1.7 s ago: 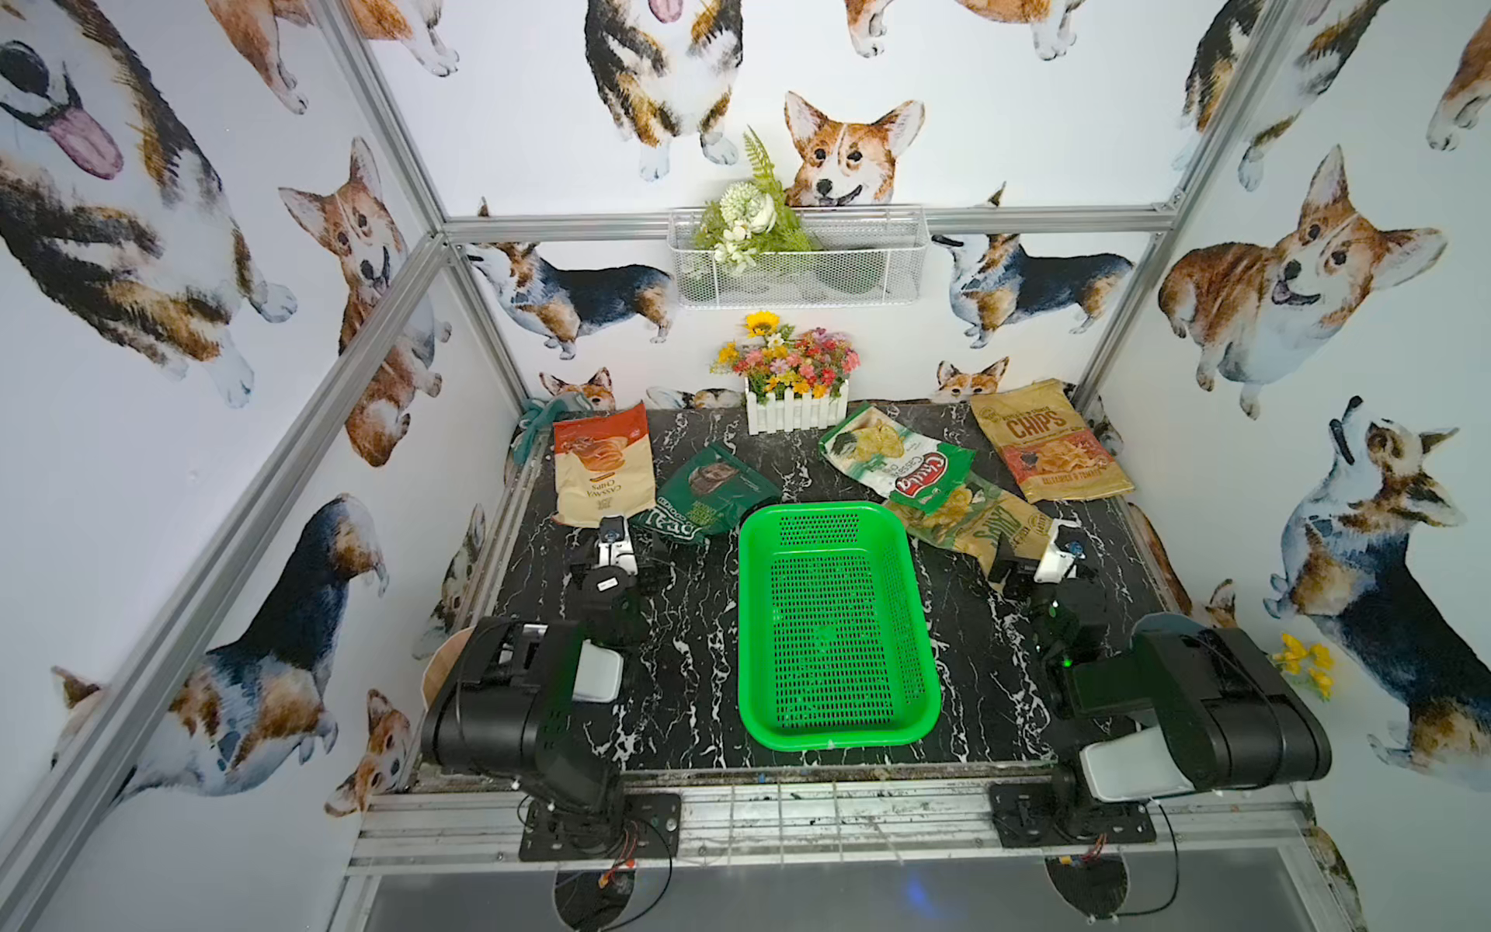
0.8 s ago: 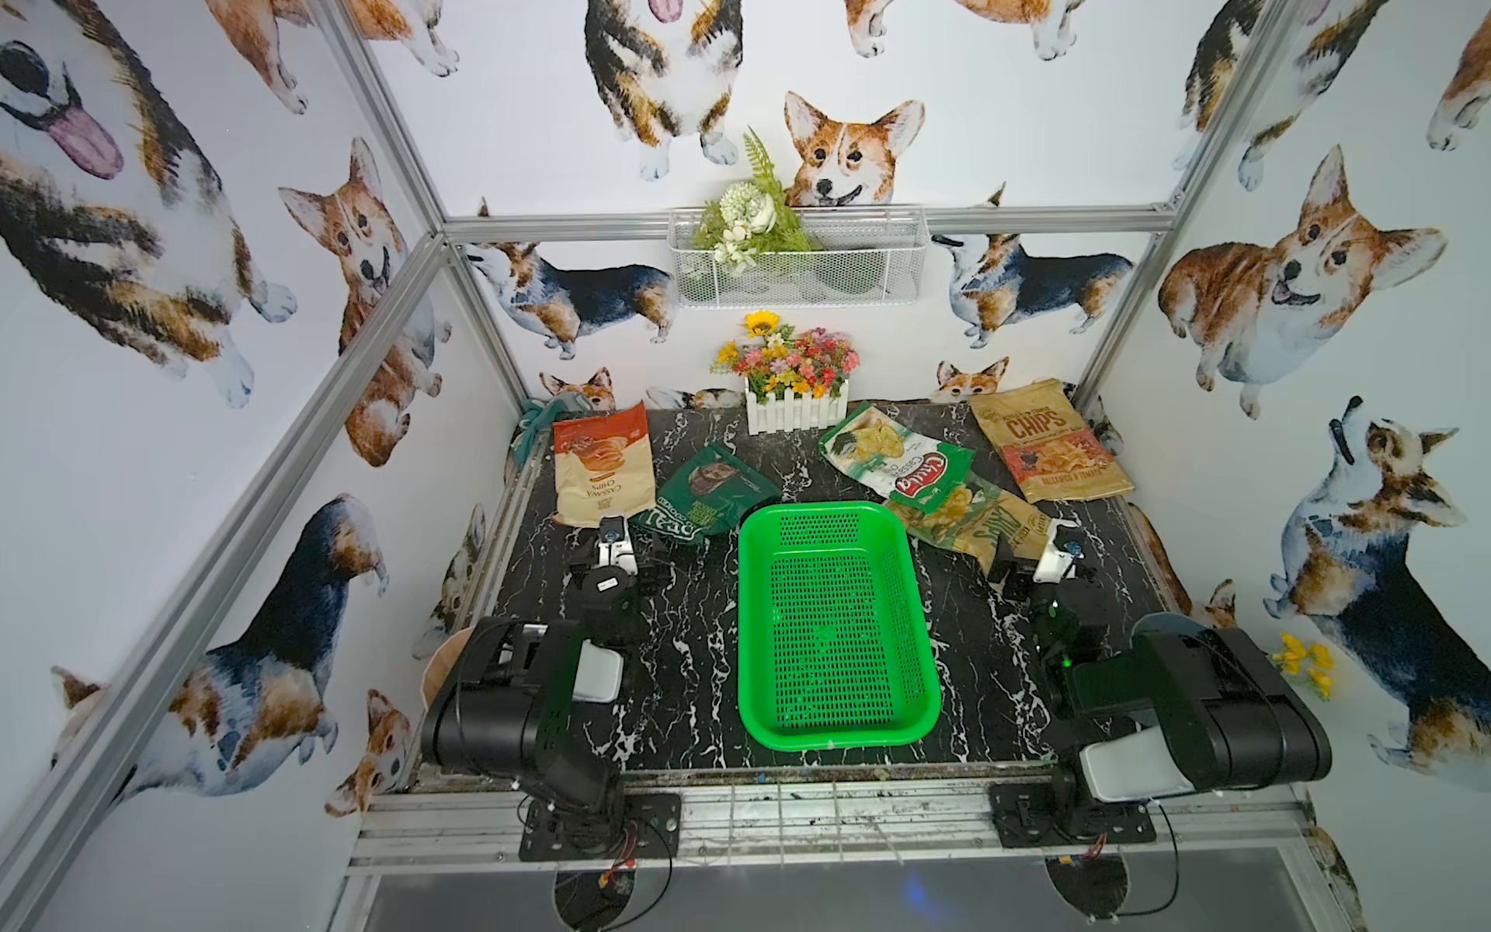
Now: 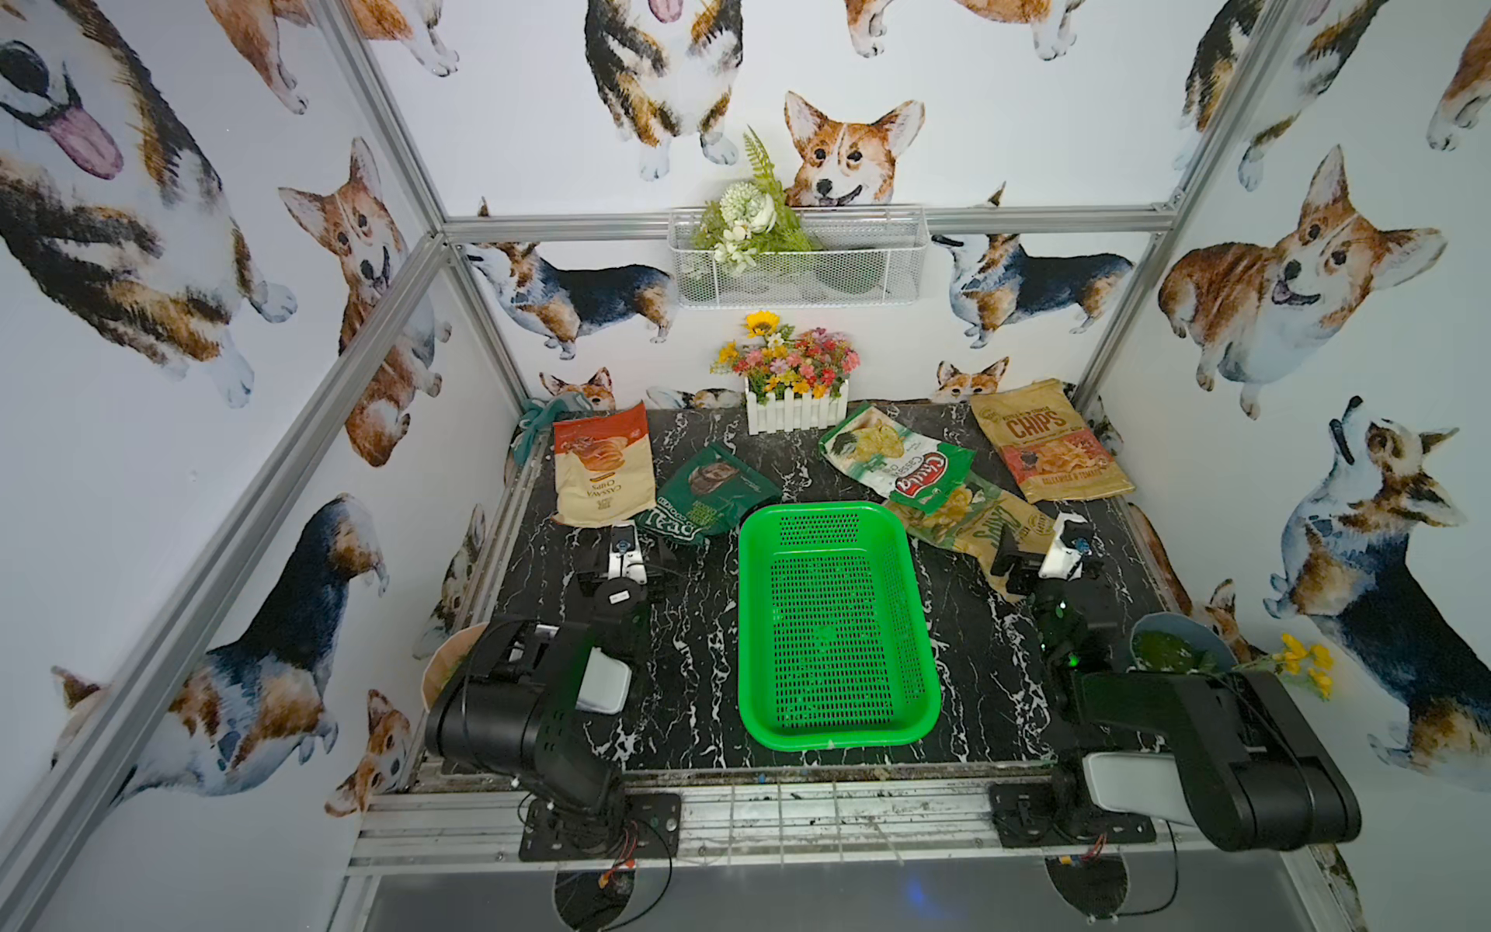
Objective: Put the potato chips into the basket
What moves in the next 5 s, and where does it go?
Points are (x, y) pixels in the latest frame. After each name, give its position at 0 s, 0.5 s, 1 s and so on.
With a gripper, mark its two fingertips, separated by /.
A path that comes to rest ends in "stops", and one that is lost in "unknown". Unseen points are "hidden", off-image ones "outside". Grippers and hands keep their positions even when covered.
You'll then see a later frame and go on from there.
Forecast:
green and white Chuba chip bag: (897, 459) (897, 459) (897, 459) (896, 459) (894, 458) (893, 447) (890, 432) (887, 417) (878, 462) (855, 529) (838, 513)
robot's left gripper: (600, 548)/(658, 542) (592, 517)/(654, 507) (673, 471)/(723, 479) (704, 516)/(744, 528) (698, 515)/(740, 527) (692, 510)/(735, 522) (687, 508)/(730, 520) (667, 500)/(710, 507) (639, 499)/(687, 503) stops
robot's right gripper: (1006, 527)/(1066, 534) (1010, 433)/(1059, 445) (1028, 385)/(1066, 407) (967, 442)/(993, 458) (940, 475)/(945, 479) (939, 454)/(939, 454) (928, 406)/(928, 407) (937, 352)/(938, 353) (883, 413)/(884, 414) (872, 472)/(872, 473) (855, 479)/(855, 479)

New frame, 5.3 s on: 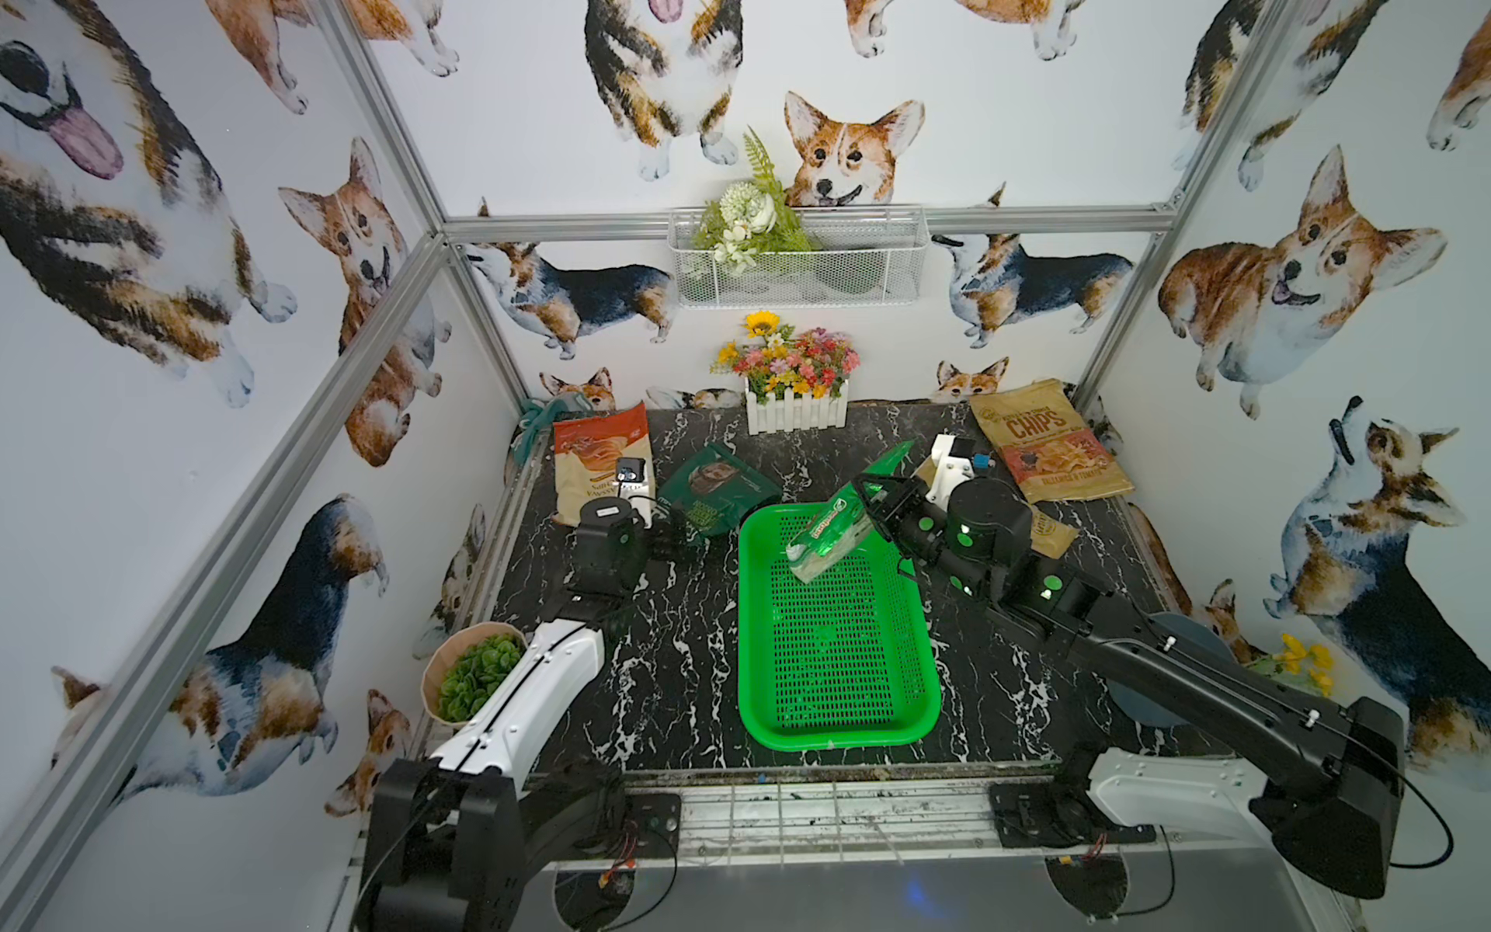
green and white Chuba chip bag: (841, 520) (833, 545) (827, 541) (829, 531) (821, 560) (840, 633) (842, 661) (839, 658) (819, 618) stops
robot's left gripper: (629, 500)/(680, 502) (628, 500)/(678, 502) (626, 501)/(677, 502) (626, 502)/(677, 502) (623, 501)/(675, 501) (619, 500)/(673, 499) (617, 502)/(671, 500) (613, 505)/(668, 502) (613, 508)/(668, 503) (620, 528)/(659, 503) (644, 542)/(661, 510)
robot's right gripper: (856, 478)/(856, 478) (849, 499)/(849, 499) (846, 491)/(846, 491) (854, 485)/(855, 485) (842, 509)/(846, 516) (851, 534)/(857, 538) (806, 598)/(832, 591) (815, 628)/(835, 622) (802, 582)/(824, 579) (799, 548)/(821, 545) (795, 547)/(816, 544)

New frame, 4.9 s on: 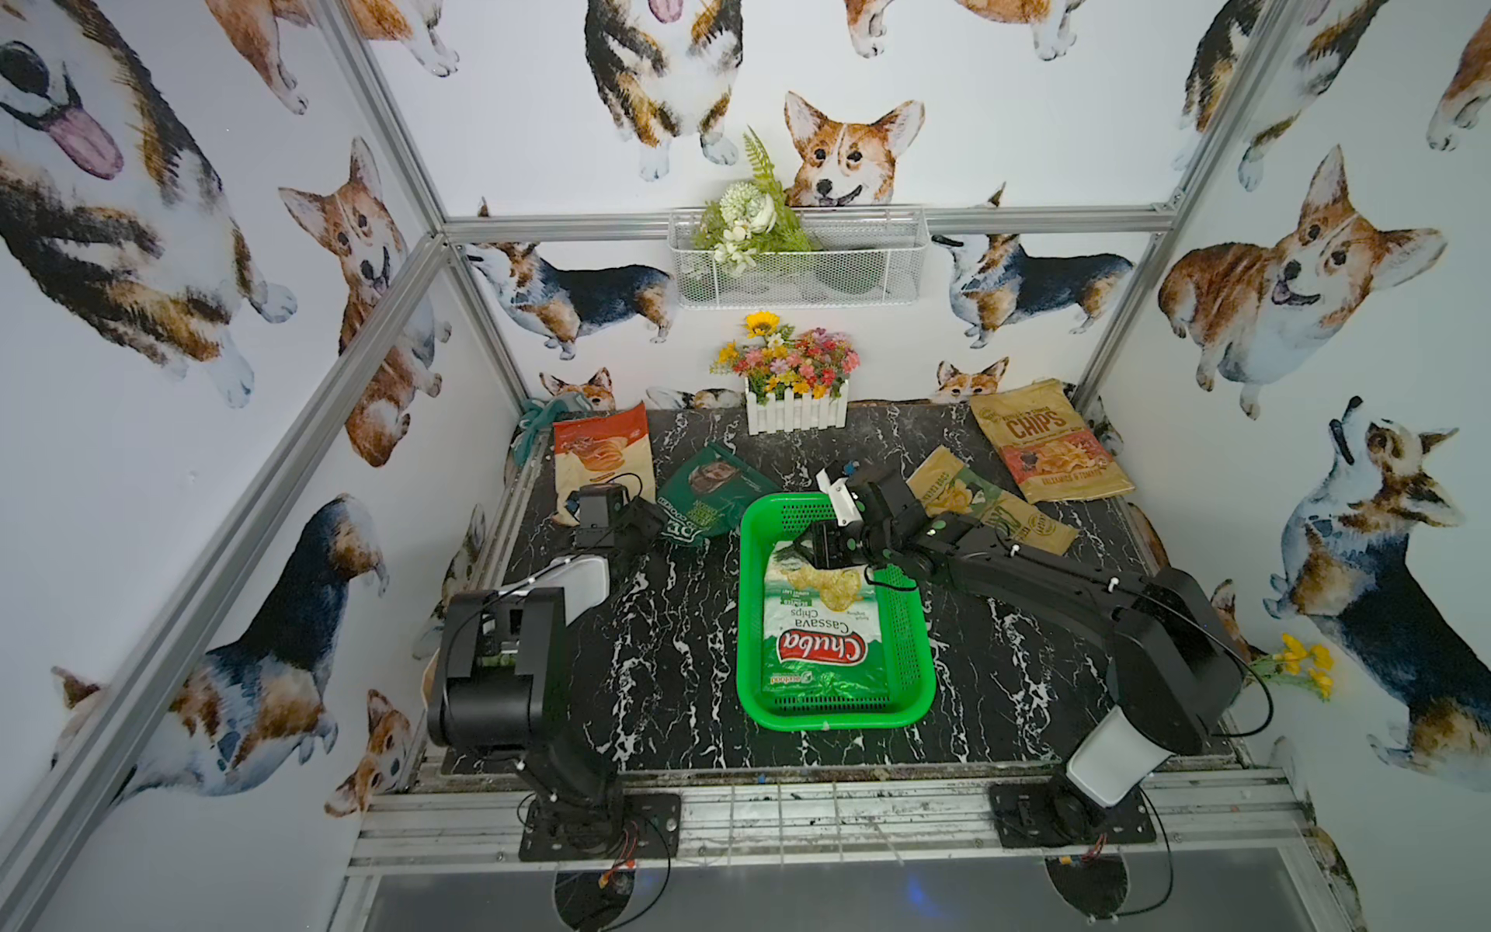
dark green REAL chip bag: (704, 499) (697, 482) (666, 436) (755, 486) (836, 587) (814, 478) (853, 509) (838, 534) (836, 529) (830, 545) (831, 548)
robot's left gripper: (639, 544)/(659, 510) (664, 529)/(664, 529) (643, 411)/(644, 410) (726, 440)/(728, 440) (807, 527)/(808, 528) (808, 432)/(809, 432) (834, 467)/(836, 466) (829, 502)/(831, 502) (830, 479)/(832, 479) (815, 527)/(817, 526) (826, 509)/(828, 508)
robot's right gripper: (795, 546)/(817, 543) (793, 550)/(814, 547) (800, 543)/(822, 541) (825, 516)/(847, 517) (911, 483)/(932, 490) (902, 486)/(920, 494) (910, 484)/(927, 494) (929, 488)/(946, 500) (927, 488)/(944, 500) (922, 498)/(938, 510) (920, 498)/(936, 511)

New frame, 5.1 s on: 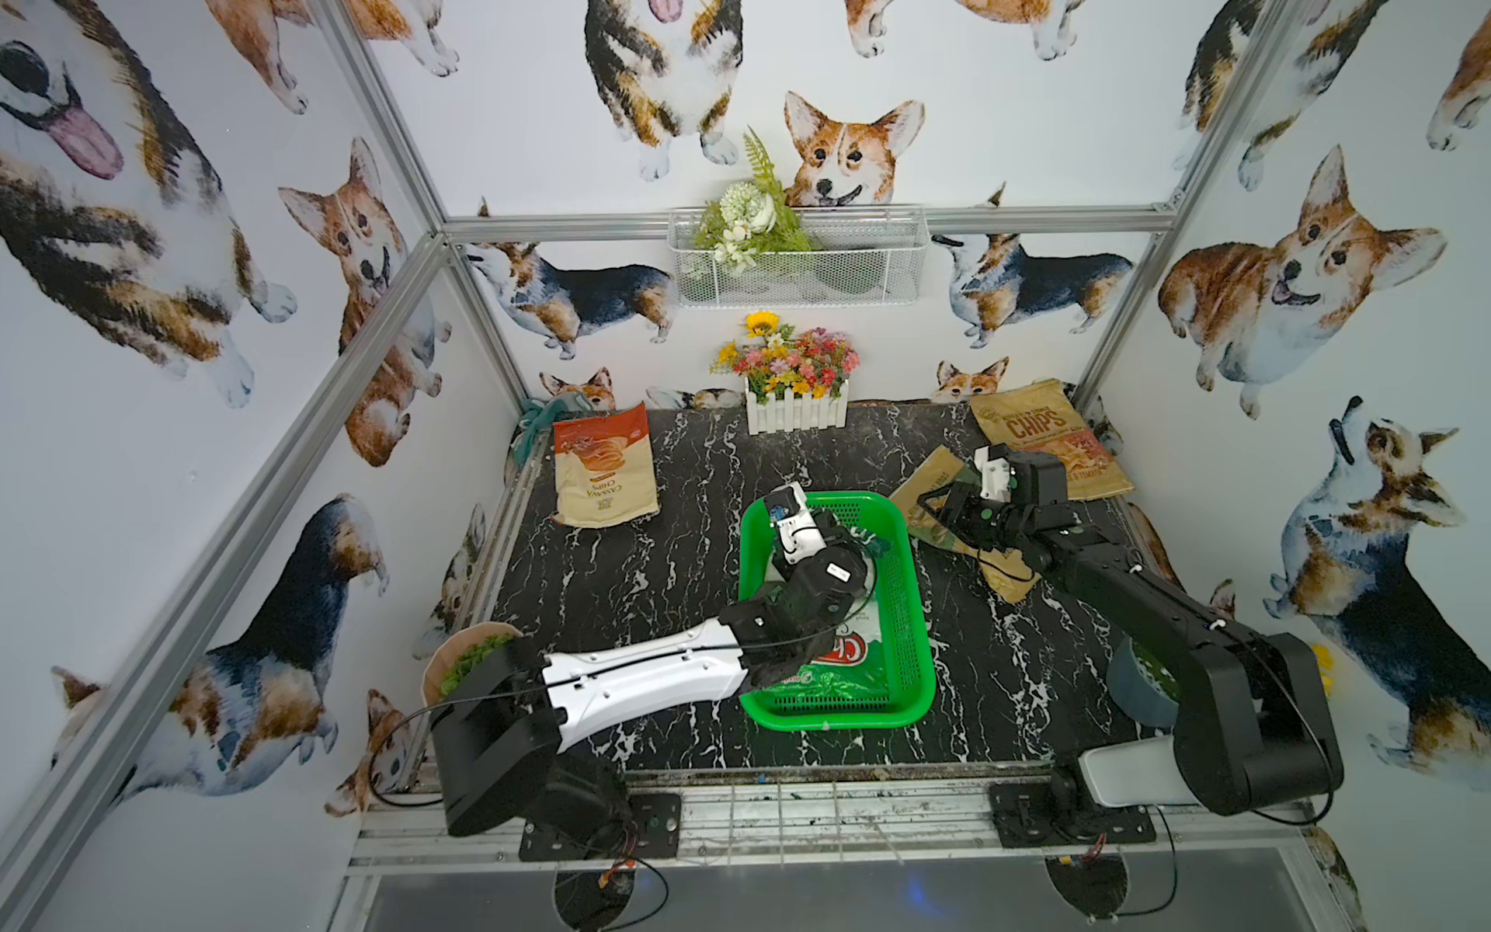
dark green REAL chip bag: (832, 548) (830, 604) (827, 627) stops
robot's left gripper: (827, 514)/(829, 513) (781, 529)/(835, 512) (673, 508)/(726, 486) (645, 534)/(694, 509) (666, 525)/(716, 503) (669, 494)/(714, 473) (639, 485)/(676, 458) (558, 476)/(589, 449) (559, 497)/(585, 477) (572, 481)/(573, 481) (572, 446)/(574, 445)
robot's right gripper: (920, 499)/(936, 511) (902, 470)/(919, 479) (817, 535)/(836, 536) (826, 663)/(851, 651) (803, 627)/(839, 605) (858, 524)/(898, 524) (893, 516)/(922, 531) (890, 503)/(917, 517) stops

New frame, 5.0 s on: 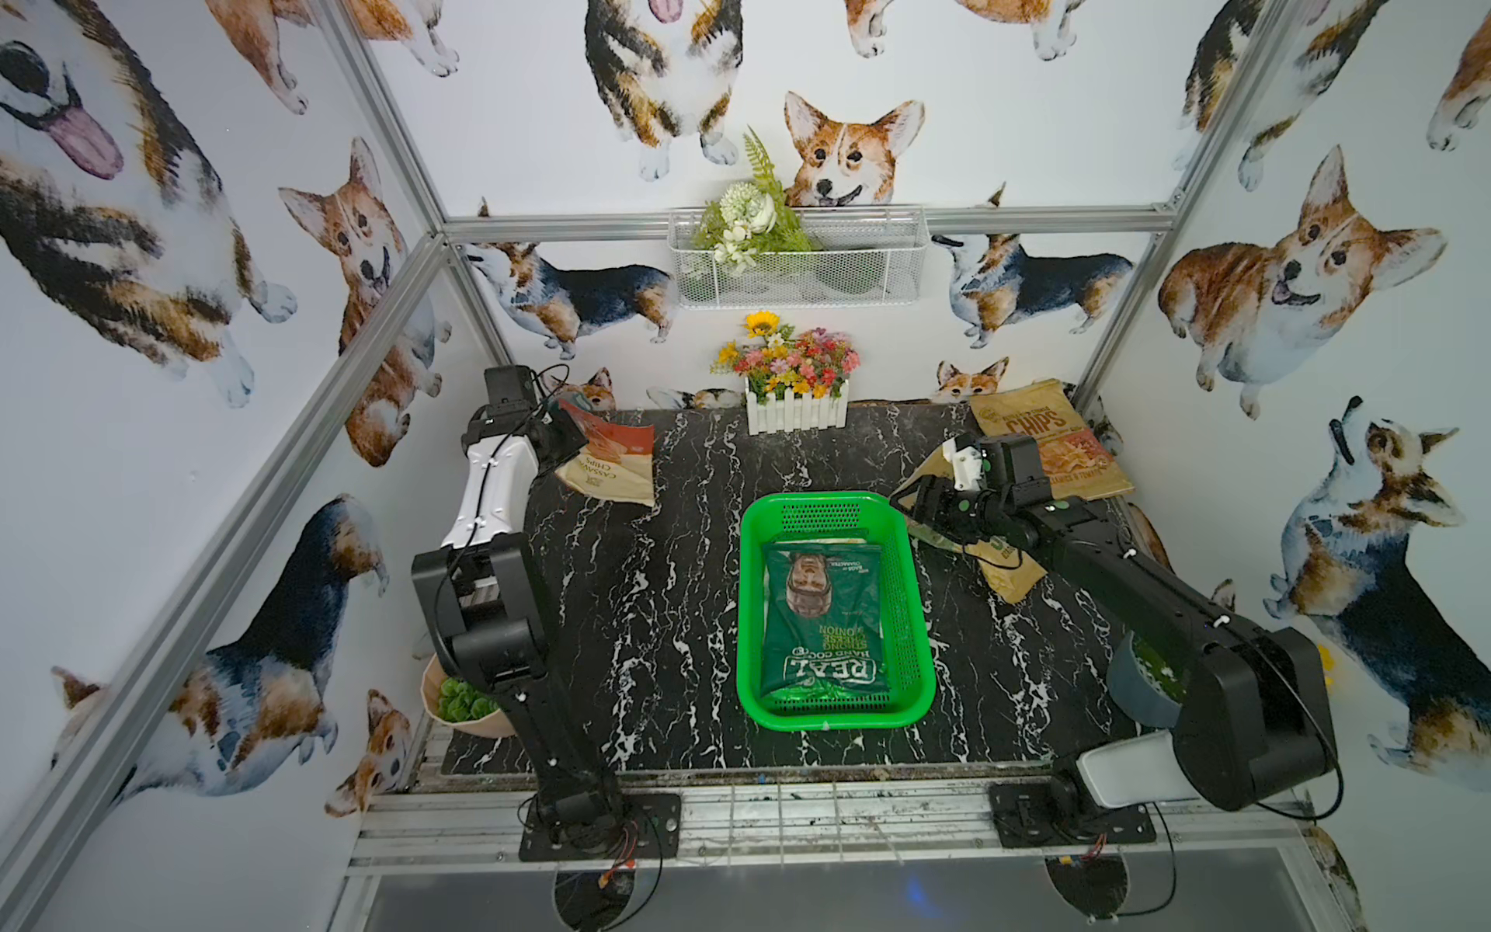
orange and cream cassava chip bag: (606, 457) (664, 440) (764, 499) (822, 559) (832, 578) (832, 582) stops
robot's left gripper: (572, 446)/(574, 445) (626, 431)/(627, 430) (720, 493)/(721, 493) (788, 552)/(790, 551) (796, 572)/(797, 571) (784, 571)/(813, 549) (703, 518)/(731, 495) (678, 545)/(706, 522) (669, 558)/(697, 535) (681, 552)/(710, 530) (767, 532)/(803, 523)
robot's right gripper: (892, 501)/(917, 515) (886, 486)/(911, 500) (886, 484)/(911, 498) (886, 480)/(910, 495) (885, 486)/(909, 500) (849, 499)/(876, 505) (788, 562)/(807, 558) (782, 605)/(807, 593) (794, 630)/(822, 612) (787, 597)/(821, 577) (881, 478)/(916, 481)

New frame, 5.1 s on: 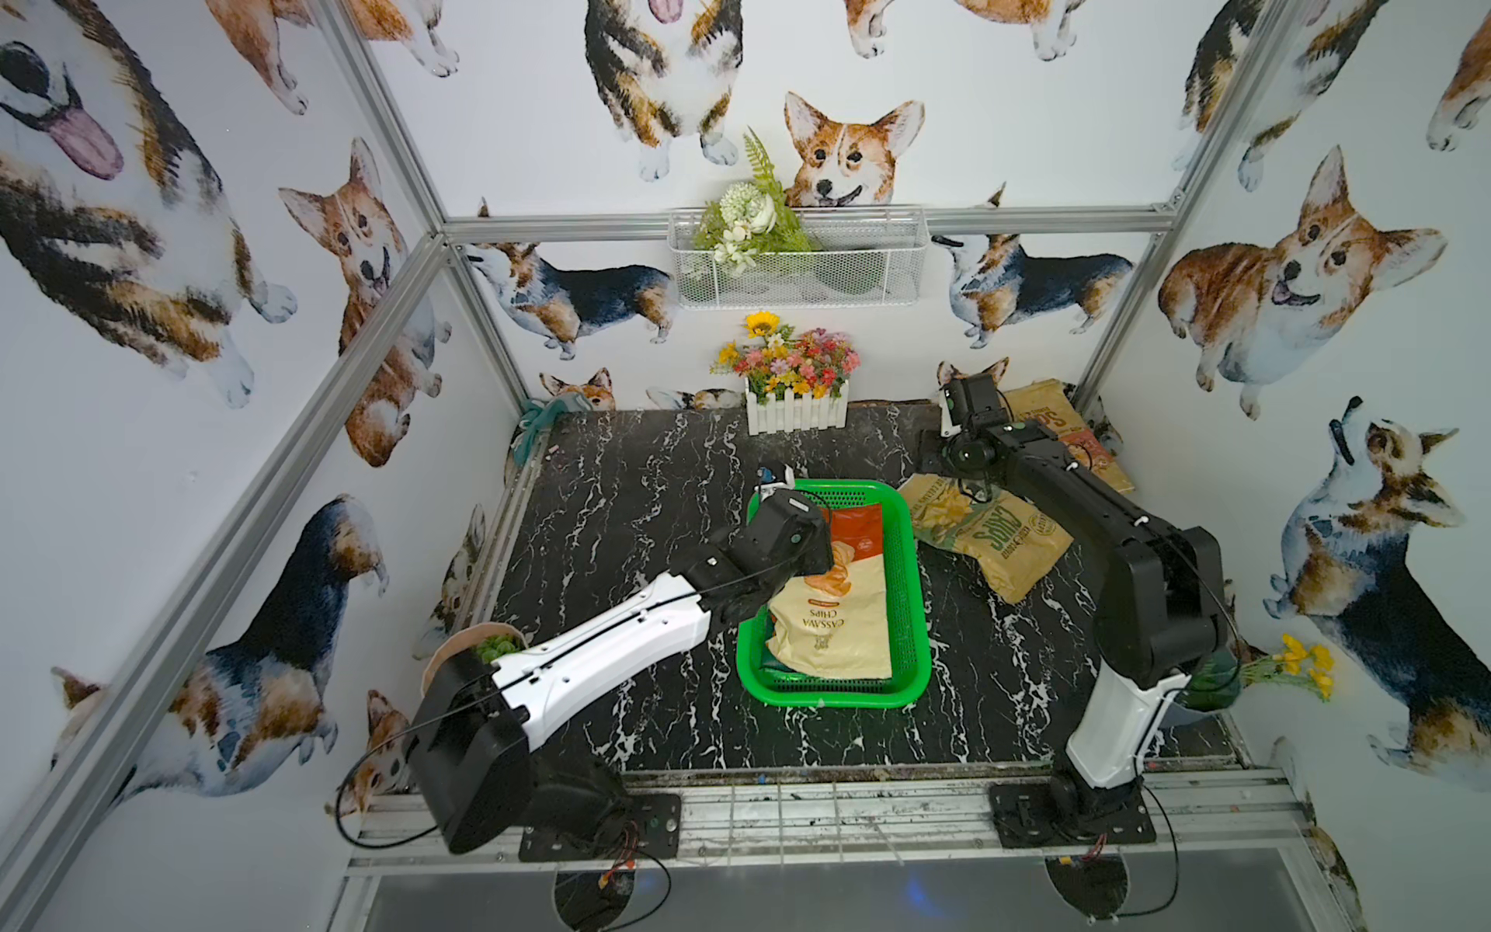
tan and red CHIPS bag: (1048, 443) (1048, 443) (1048, 443) (1047, 446) (1027, 450) (961, 455) (912, 486) (892, 522) (874, 525) (867, 544) (864, 562)
robot's left gripper: (791, 533)/(827, 528) (836, 549)/(871, 551) (832, 565)/(867, 566) (831, 567)/(865, 568) (828, 563)/(863, 564) (784, 535)/(822, 534) (707, 511)/(743, 499) (690, 516)/(726, 504) (719, 523)/(753, 513) stops
robot's right gripper: (914, 456)/(948, 460) (976, 443)/(1012, 447) (1001, 451)/(1034, 455) (1016, 462)/(1018, 462) (1010, 444)/(1011, 445) (979, 418)/(979, 418) (942, 453)/(942, 453) (909, 492)/(909, 492) (894, 494)/(894, 494) (886, 506)/(886, 506) (881, 528)/(881, 528)

